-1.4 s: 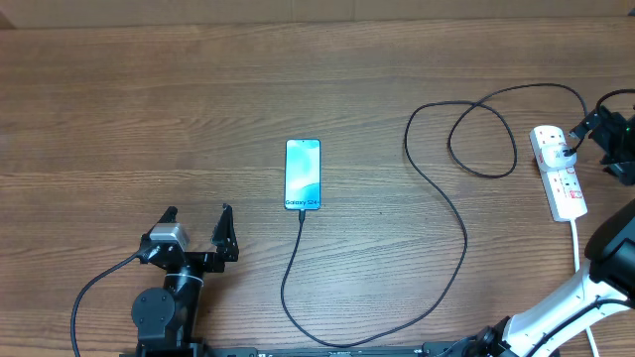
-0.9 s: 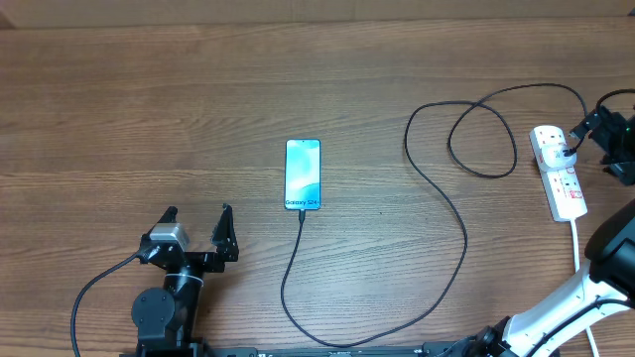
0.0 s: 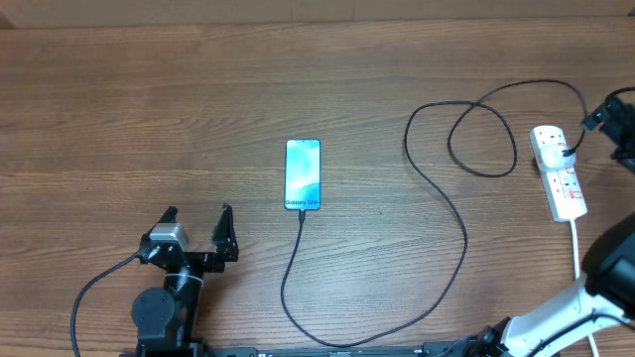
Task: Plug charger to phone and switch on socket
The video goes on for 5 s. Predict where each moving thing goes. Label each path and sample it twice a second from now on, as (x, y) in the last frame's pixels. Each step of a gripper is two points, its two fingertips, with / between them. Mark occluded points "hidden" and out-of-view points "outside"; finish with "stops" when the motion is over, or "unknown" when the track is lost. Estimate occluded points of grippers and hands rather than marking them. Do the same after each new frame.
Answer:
robot's right gripper: (587, 124)/(623, 158) (626, 87)/outside (490, 61)/(545, 75) (450, 95)/(502, 103) (431, 165)/(476, 173) (436, 191)/(481, 198) (436, 193)/(479, 197) (440, 212)/(483, 218) (449, 203)/(494, 205) (453, 200)/(500, 198) (453, 200)/(501, 198)

